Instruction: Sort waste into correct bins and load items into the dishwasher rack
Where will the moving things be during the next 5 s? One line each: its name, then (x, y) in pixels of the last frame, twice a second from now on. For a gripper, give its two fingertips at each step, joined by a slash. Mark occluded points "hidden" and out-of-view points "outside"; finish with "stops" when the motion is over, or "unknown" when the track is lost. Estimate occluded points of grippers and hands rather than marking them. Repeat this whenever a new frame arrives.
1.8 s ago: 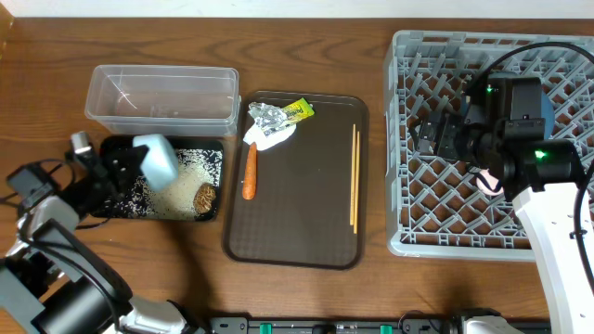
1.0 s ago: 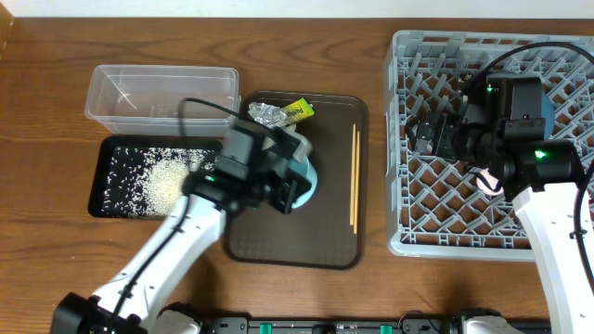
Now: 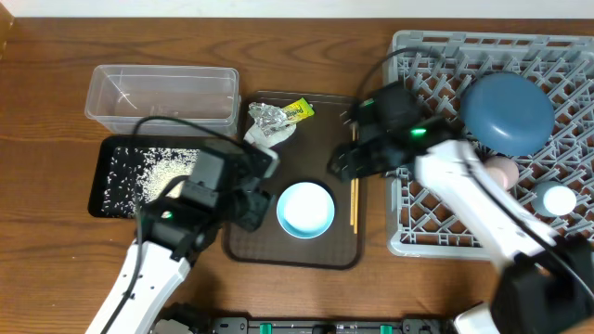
light blue bowl: (305, 210) (308, 205) (315, 196) (316, 194) (316, 194) (323, 179) (343, 135) (397, 87) (453, 83) (457, 94) (444, 99)
robot's left gripper: (247, 187)/(269, 198) (237, 191)/(260, 201) (238, 191)/(260, 201) (222, 188)/(248, 194) (190, 195)/(231, 193) stops
robot's right gripper: (328, 171)/(354, 164) (321, 195)/(323, 194) (349, 168)/(349, 168) (394, 111)/(403, 110) (331, 175)/(344, 171) (328, 181)/(328, 181) (373, 124)/(373, 124) (449, 74)/(449, 74) (465, 76)/(465, 76) (470, 82)/(470, 82) (448, 89)/(450, 87)

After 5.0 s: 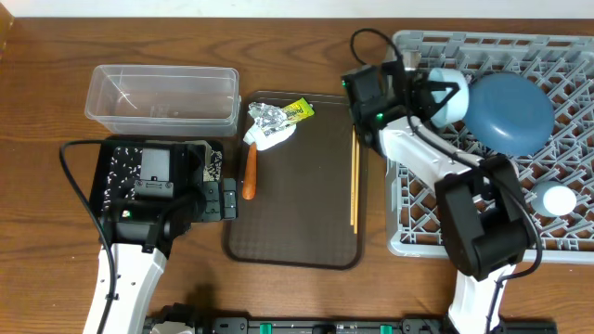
light blue bowl: (447, 97) (420, 114) stops
wooden chopstick: (353, 174) (353, 174) (353, 174) (353, 174) (353, 174) (353, 174) (353, 174) (350, 158) (353, 130) (460, 102) (462, 118)
robot's right gripper: (452, 88)/(453, 88) (401, 97)/(421, 76) (365, 85)/(386, 68) (343, 109)/(362, 82) (320, 160)/(341, 150) (333, 164)/(350, 165) (338, 172)/(353, 174) (340, 176)/(340, 176) (354, 129)/(354, 129) (466, 108)/(466, 108) (450, 124)/(467, 124)

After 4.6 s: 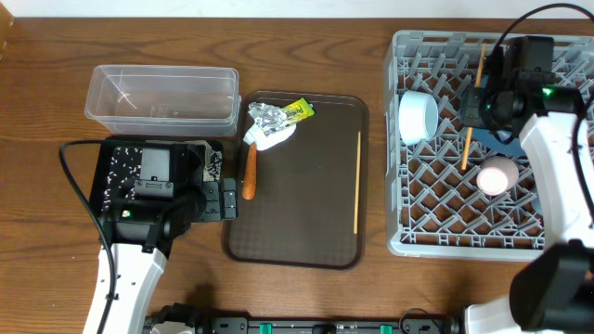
wooden chopstick: (473, 107) (458, 123) (444, 137) stops
wooden chopstick: (357, 183) (357, 183) (357, 183) (354, 179) (351, 175) (369, 152) (442, 93) (486, 95) (463, 119) (451, 133) (451, 133)
robot's right gripper: (471, 112)/(472, 112) (420, 121)/(439, 120) (331, 157)/(349, 156) (348, 173)/(363, 174) (350, 178)/(350, 178) (364, 128)/(364, 128) (454, 89)/(454, 89) (485, 94)/(485, 94) (463, 107)/(477, 107) (451, 84)/(479, 81) (452, 87)/(511, 81)

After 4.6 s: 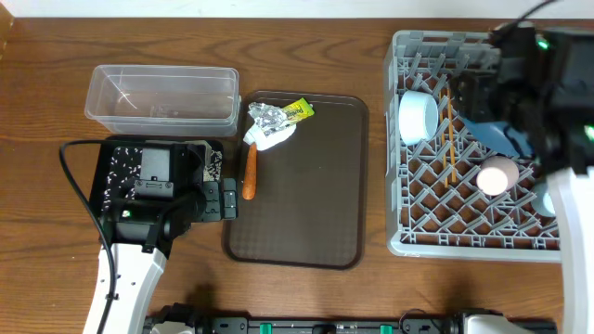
orange carrot: (250, 172) (250, 172) (250, 172) (250, 172) (250, 172) (250, 172) (249, 177) (219, 177) (191, 174) (196, 167) (196, 167)
robot's left gripper: (187, 196)/(233, 193) (187, 196)/(233, 193) (184, 196)/(231, 193) (179, 187)/(226, 184) (225, 171)/(266, 169) (240, 177)/(270, 178) (246, 177)/(256, 178) (212, 177)/(222, 176) (182, 184)/(193, 176) (185, 147)/(215, 136) (260, 108)/(292, 121)
robot's right gripper: (453, 83)/(484, 81) (452, 87)/(511, 81) stops

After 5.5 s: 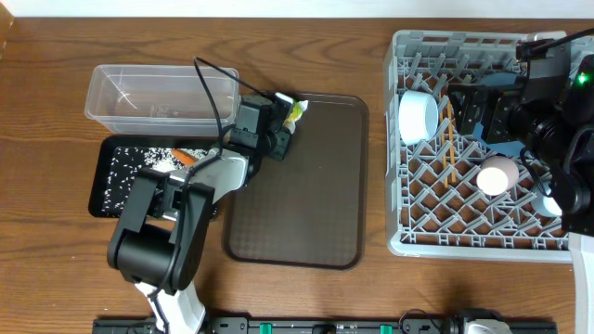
yellow and silver foil wrapper: (278, 114) (239, 102) (197, 87) (199, 100) (202, 106) (202, 106) (202, 106) hidden (202, 106) stops
crumpled white napkin: (276, 126) (276, 126) (276, 126) (276, 126) (276, 126) (276, 125) (240, 86) (212, 92) (204, 99) stops
robot's left gripper: (276, 128)/(279, 129) (253, 144)/(254, 145) (212, 96)/(213, 96) (204, 107)/(240, 108) (267, 112)/(299, 124) (279, 128)/(287, 131) (252, 91)/(257, 92) (192, 80)/(219, 80) (195, 109)/(245, 114) (169, 109)/(227, 117) (152, 150)/(210, 153)

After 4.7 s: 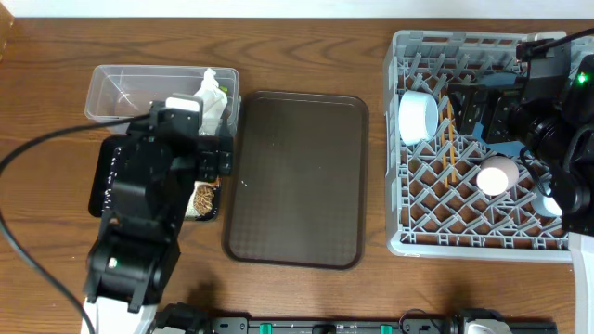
robot's left gripper: (162, 115)/(221, 121) (158, 165)/(213, 167) (169, 187)/(219, 188) (171, 189)/(221, 191) (163, 191)/(213, 189) stops
robot's right gripper: (451, 89)/(510, 83) (451, 88)/(510, 83) (451, 89)/(510, 83) (451, 89)/(510, 83) (451, 89)/(510, 83) (451, 89)/(510, 83) (451, 89)/(510, 83) (451, 89)/(510, 83) (446, 112)/(502, 108) (441, 129)/(500, 111) (417, 182)/(469, 161)

